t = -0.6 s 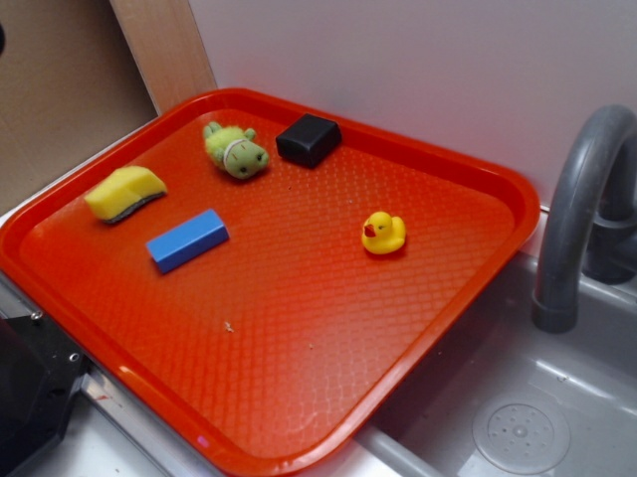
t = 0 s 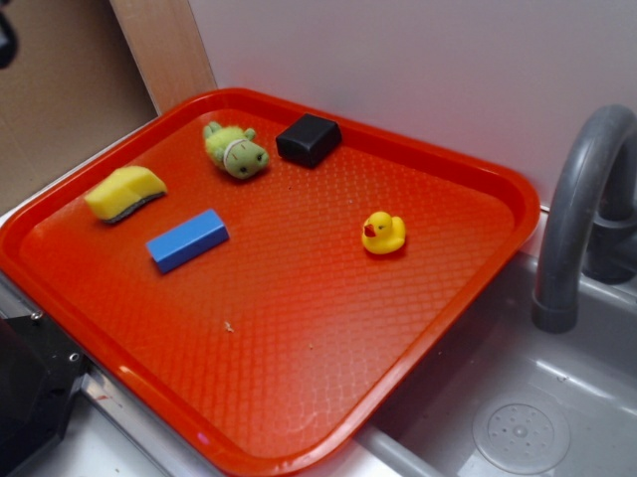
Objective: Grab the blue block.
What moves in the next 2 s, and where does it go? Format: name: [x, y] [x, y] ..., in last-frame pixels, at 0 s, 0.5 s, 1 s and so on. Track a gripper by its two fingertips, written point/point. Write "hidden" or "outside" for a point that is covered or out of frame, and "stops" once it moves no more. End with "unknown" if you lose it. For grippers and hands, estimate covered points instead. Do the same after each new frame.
black robot gripper: outside [131, 119]/[106, 80] [166, 199]/[143, 153] [183, 263]/[164, 214] [193, 268]/[174, 223]

